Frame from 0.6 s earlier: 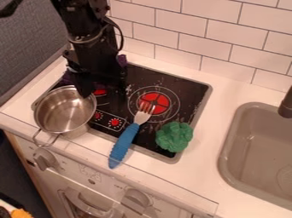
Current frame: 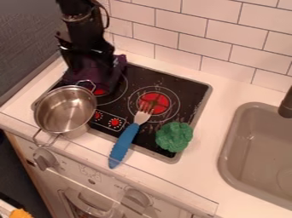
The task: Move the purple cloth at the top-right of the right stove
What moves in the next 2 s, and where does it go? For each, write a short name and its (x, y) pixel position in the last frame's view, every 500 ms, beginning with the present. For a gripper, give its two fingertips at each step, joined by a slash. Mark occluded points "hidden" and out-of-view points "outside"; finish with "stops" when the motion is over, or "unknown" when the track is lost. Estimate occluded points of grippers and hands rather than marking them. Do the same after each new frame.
purple cloth: (95, 71) (95, 71) (95, 71) (137, 76) (188, 84)
black robot gripper: (73, 71)/(105, 81) (71, 65)/(98, 73) (76, 67)/(100, 72) (117, 70)/(143, 77) (172, 75)/(200, 84)

